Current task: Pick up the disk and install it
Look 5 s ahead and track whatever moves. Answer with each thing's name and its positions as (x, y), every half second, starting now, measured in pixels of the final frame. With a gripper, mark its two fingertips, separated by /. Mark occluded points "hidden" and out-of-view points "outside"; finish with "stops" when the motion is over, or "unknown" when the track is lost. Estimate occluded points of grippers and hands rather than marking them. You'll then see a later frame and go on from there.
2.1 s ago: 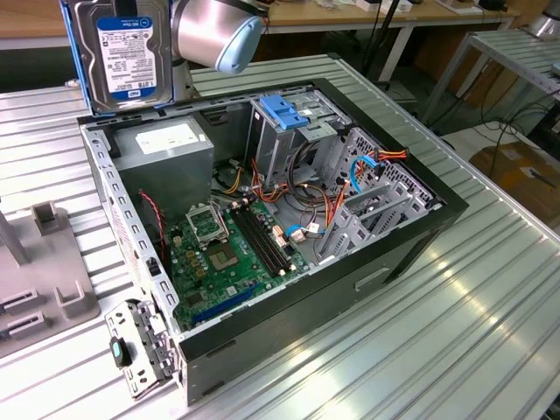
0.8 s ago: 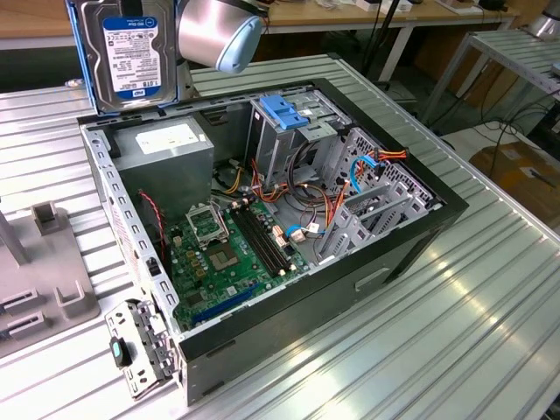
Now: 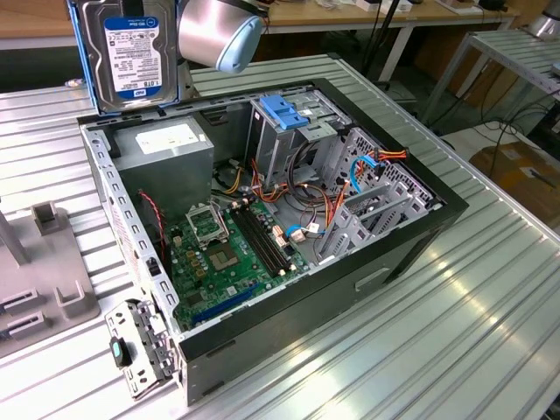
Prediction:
hard disk in blue caddy: (130, 52) (132, 51) (135, 51) (138, 51) (141, 51) (143, 50) (146, 50) (148, 50) stops
gripper: (128, 7)/(135, 17) (128, 7)/(135, 17) (129, 7)/(136, 17) (137, 6)/(145, 16) (144, 6)/(152, 16) (145, 6)/(153, 16) (146, 6)/(154, 16) (147, 6)/(155, 16) stops

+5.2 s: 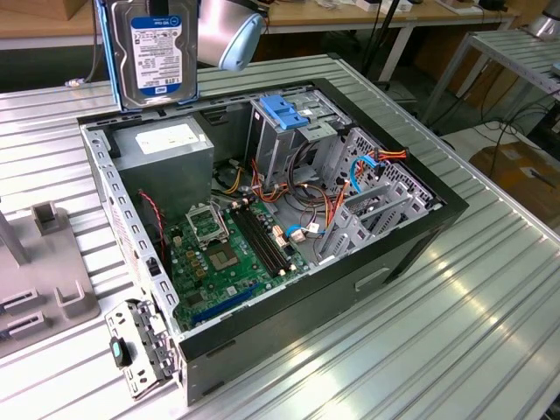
hard disk in blue caddy: (153, 49) (154, 49) (155, 49) (157, 49) (159, 49) (161, 49) (165, 48) (168, 48) stops
gripper: (152, 6)/(160, 15) (154, 6)/(162, 15) (155, 6)/(163, 15) (156, 6)/(164, 15) (158, 6)/(166, 15) (161, 5)/(169, 15) (164, 5)/(172, 15) (167, 5)/(176, 15) stops

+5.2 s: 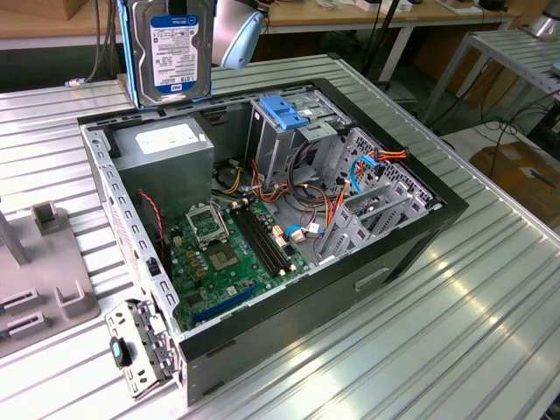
hard disk in blue caddy: (171, 48) (177, 47) (184, 47) (195, 46) (207, 45) (219, 45) (233, 44) (241, 43) (244, 43) (255, 42) (267, 42)
gripper: (170, 5)/(179, 14) (175, 5)/(183, 14) (184, 5)/(193, 14) (196, 4)/(205, 13) (208, 4)/(218, 13) (221, 3)/(231, 12) (235, 3)/(244, 11) (243, 3)/(252, 11) (243, 3)/(253, 11) (257, 2)/(267, 10) (271, 2)/(281, 10)

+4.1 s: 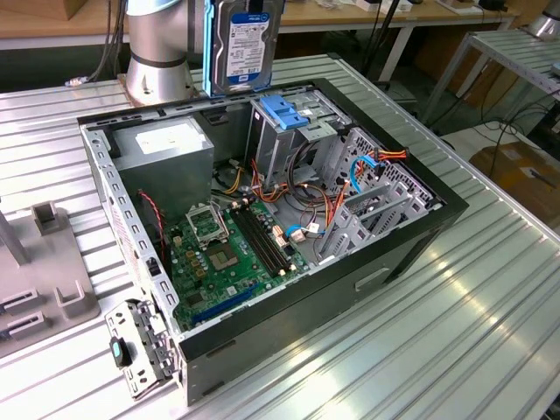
hard disk in blue caddy: (244, 43) (257, 42) (269, 43) (279, 45) (289, 48) (299, 51) (310, 54) (320, 64) (329, 72) (338, 79) (344, 84)
gripper: (244, 3)/(253, 11) (260, 2)/(270, 10) (273, 2)/(283, 10) (286, 1)/(296, 9) (297, 1)/(307, 9) (304, 6)/(315, 14) (315, 15)/(326, 23) (326, 23)/(337, 32) (336, 32)/(348, 41) (347, 40)/(359, 49) (355, 46)/(368, 56)

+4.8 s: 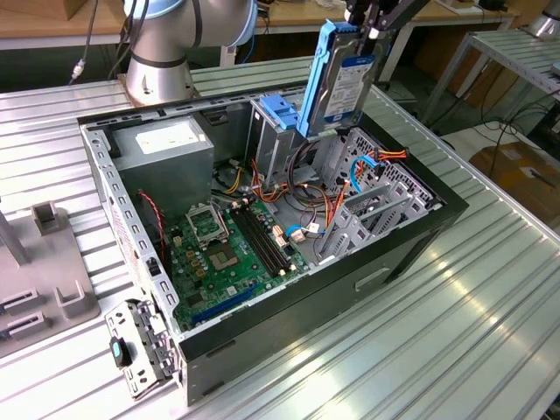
hard disk in blue caddy: (343, 84) (345, 85) (346, 86) (348, 85) (350, 81) (351, 81) (351, 81) (352, 81) (352, 81) (354, 84) (357, 86)
gripper: (352, 44)/(364, 54) (355, 47)/(368, 56) (355, 47)/(368, 56) (357, 42)/(370, 52) (358, 38)/(371, 48) (358, 38)/(371, 48) (359, 39)/(373, 49) (360, 40)/(374, 50) (361, 39)/(374, 49) (363, 41)/(376, 51) (366, 44)/(380, 54)

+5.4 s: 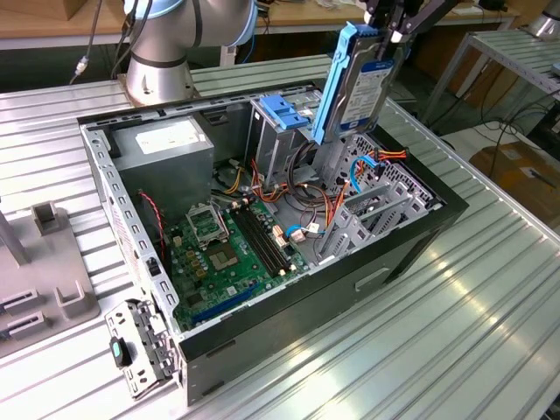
hard disk in blue caddy: (361, 89) (365, 94) (371, 99) (379, 106) (385, 111) (391, 117) (397, 122) (403, 127) (406, 130) (406, 133) (407, 134)
gripper: (370, 47)/(384, 57) (376, 51)/(390, 62) (382, 56)/(396, 67) (389, 61)/(404, 72) (396, 66)/(411, 78) (403, 72)/(418, 83) (410, 77)/(426, 89) (416, 82)/(433, 94) (419, 84)/(435, 97) stops

